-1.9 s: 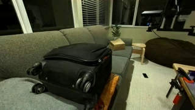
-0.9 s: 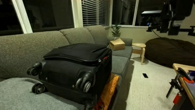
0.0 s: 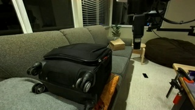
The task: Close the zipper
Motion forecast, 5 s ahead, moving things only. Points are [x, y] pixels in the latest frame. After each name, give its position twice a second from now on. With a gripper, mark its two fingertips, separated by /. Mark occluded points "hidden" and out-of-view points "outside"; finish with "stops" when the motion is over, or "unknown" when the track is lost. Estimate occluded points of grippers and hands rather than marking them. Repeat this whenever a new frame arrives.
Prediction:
gripper: [135, 44]/[136, 49] [132, 44]/[132, 50] [117, 48]/[114, 53] [112, 50]/[108, 55] [112, 52]/[108, 58] [110, 55]/[106, 62] [106, 54]/[103, 61] [108, 57]/[104, 64] [108, 58]/[103, 65] [106, 58]/[102, 64] [103, 61]/[100, 65]

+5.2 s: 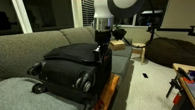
metal zipper pull: hidden hidden hidden [103, 58] [104, 55] [106, 52] [108, 50] [109, 49] stops
gripper: [102, 62]/[99, 65] [101, 63]/[100, 64] [102, 62]/[100, 63] [104, 60]/[104, 60] [106, 57]/[105, 58] [108, 54]/[107, 54] [109, 52]/[109, 52] [111, 50]/[111, 50] [112, 50]/[112, 50] [116, 48]/[113, 50] [125, 46]/[121, 49]

